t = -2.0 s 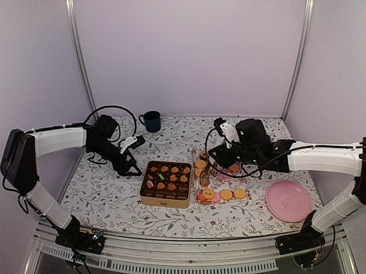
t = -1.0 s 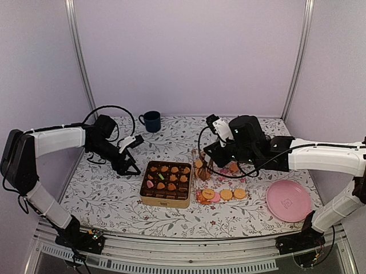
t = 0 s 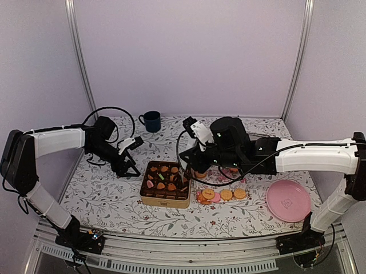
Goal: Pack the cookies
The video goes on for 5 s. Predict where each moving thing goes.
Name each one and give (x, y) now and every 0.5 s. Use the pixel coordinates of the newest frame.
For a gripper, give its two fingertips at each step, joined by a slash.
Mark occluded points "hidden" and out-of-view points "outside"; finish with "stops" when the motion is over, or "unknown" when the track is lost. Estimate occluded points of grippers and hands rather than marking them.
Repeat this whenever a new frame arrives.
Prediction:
white-handled metal tongs: (186, 168) (196, 161) (227, 150) (234, 152) (236, 154) (208, 154) (155, 160) (145, 171) (145, 172) (153, 162) (182, 144)
small orange swirl cookie: (234, 168) (234, 168) (234, 168) (234, 168) (234, 167) (206, 168) (154, 175) (148, 186) (147, 189) (147, 192) (148, 193)
robot's left gripper: (135, 165)/(139, 175) (134, 165)/(139, 175) (134, 168)/(138, 178) (134, 168)/(137, 179) (133, 169)/(137, 179) (127, 176)/(132, 185) (122, 173)/(127, 181) (121, 174)/(126, 182) (121, 174)/(126, 182) (122, 174)/(126, 182) (137, 180)/(140, 189)
robot's right gripper: (181, 155)/(189, 149) (193, 140)/(202, 135) (232, 134)/(241, 131) (232, 141)/(240, 137) (236, 143)/(240, 142) (212, 136)/(216, 134) (148, 150)/(153, 147) (141, 160)/(145, 157) (140, 161)/(146, 156) (146, 151)/(153, 146) (183, 129)/(191, 126)

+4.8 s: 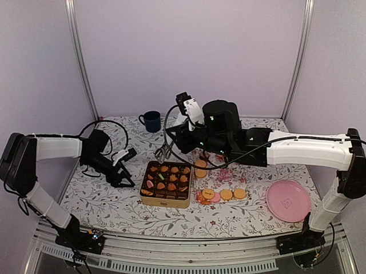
white-handled metal tongs: (169, 143) (209, 147) (217, 148) (224, 150) (212, 158) (185, 171) (165, 180) (164, 181) (164, 180) (167, 177) (176, 172)
round golden cookie: hidden (226, 158) (226, 158) (226, 158) (212, 167) (186, 182) (167, 193) (166, 193) stops
robot's left gripper: (130, 177)/(134, 186) (141, 184)/(144, 192) (140, 183)/(143, 192) (140, 184)/(143, 193) (143, 185)/(144, 194) (145, 187)/(145, 195) (139, 182)/(140, 191) stops
robot's right gripper: (167, 131)/(175, 127) (208, 133)/(215, 131) (226, 130)/(234, 128) (227, 134)/(233, 132) (221, 132)/(227, 130) (172, 149)/(179, 144) (161, 165)/(167, 161) (160, 166)/(167, 161) (158, 167)/(166, 160) (160, 161)/(167, 156) (160, 166)/(167, 161)

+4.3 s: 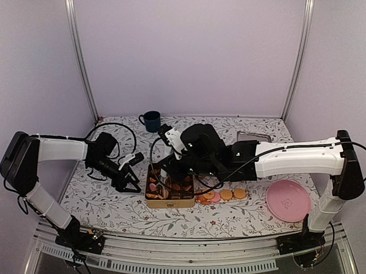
white-handled metal tongs: (164, 179) (172, 174) (181, 169) (189, 165) (198, 160) (207, 155) (213, 159) (210, 173) (213, 174) (211, 173) (208, 174)
orange maple-leaf cookie: (202, 198) (202, 198) (202, 198) (202, 198) (202, 198) (202, 198) (202, 198) (202, 198) (206, 192) stops
round chocolate-chip cookie: (208, 194) (208, 194) (208, 194) (208, 194) (208, 194) (208, 194) (208, 194) (208, 194) (215, 189) (217, 188) (217, 188)
robot's right gripper: (159, 164)/(166, 159) (160, 162)/(167, 157) (160, 167)/(167, 162) (158, 167)/(163, 162) (153, 168)/(158, 163) (189, 150)/(196, 145) (222, 135)/(230, 131) (207, 163)/(215, 157) (211, 162)/(219, 156) (211, 154)/(220, 148) (201, 161)/(209, 155)

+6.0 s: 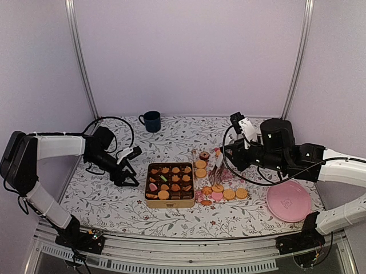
white-handled metal tongs: (218, 167) (216, 169) (219, 170) (221, 171) (218, 173) (220, 171) (220, 167) (220, 163) (220, 162) (221, 164) (201, 166)
orange maple-leaf cookie: (207, 191) (207, 191) (207, 191) (207, 191) (207, 190) (209, 187) (214, 183) (218, 180) (220, 179) (220, 179) (202, 183)
round chocolate-chip cookie: (217, 188) (217, 188) (217, 188) (217, 188) (218, 188) (221, 186) (224, 185) (227, 184) stops
robot's right gripper: (221, 149)/(227, 146) (210, 159)/(215, 156) (221, 152)/(226, 150) (224, 149)/(228, 147) (221, 156)/(225, 153) (226, 152)/(230, 149) (227, 149)/(232, 147) (219, 142)/(226, 138) (220, 145)/(226, 141) (221, 147)/(226, 143) (207, 135)/(212, 131)

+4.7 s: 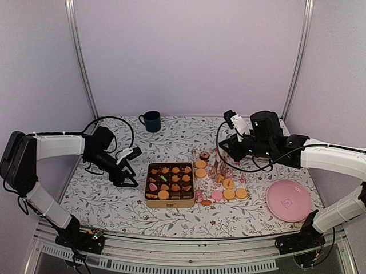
white-handled metal tongs: (220, 162) (192, 169) (178, 174) (177, 176) (179, 174) (179, 171) (175, 167) (173, 167) (172, 168) (172, 171) (172, 173)
orange maple-leaf cookie: (220, 178) (193, 186) (180, 192) (176, 195) stops
robot's right gripper: (220, 144)/(225, 141) (193, 143)/(198, 139) (178, 158)/(182, 153) (175, 160)/(181, 154) (179, 153)/(183, 149) (176, 156)/(180, 151) (173, 153)/(177, 147) (172, 153)/(175, 148) (168, 155)/(170, 150) (169, 160)/(171, 154) (168, 160)/(170, 153)

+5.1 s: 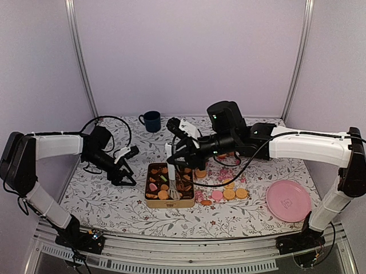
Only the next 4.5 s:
white-handled metal tongs: (172, 173) (172, 171) (174, 161) (187, 167) (201, 174) (212, 179) (213, 179) (216, 178) (212, 176) (192, 172)
round pink cookie: (217, 195) (217, 195) (217, 195) (217, 195) (217, 195) (217, 195) (217, 195) (218, 196) (211, 196) (192, 194)
robot's right gripper: (168, 161)/(170, 154) (169, 159)/(170, 153) (170, 149)/(172, 144) (188, 149)/(192, 141) (209, 162)/(214, 155) (210, 158)/(215, 152) (210, 157)/(214, 153) (220, 158)/(223, 155) (216, 139)/(220, 136) (192, 147)/(195, 144)

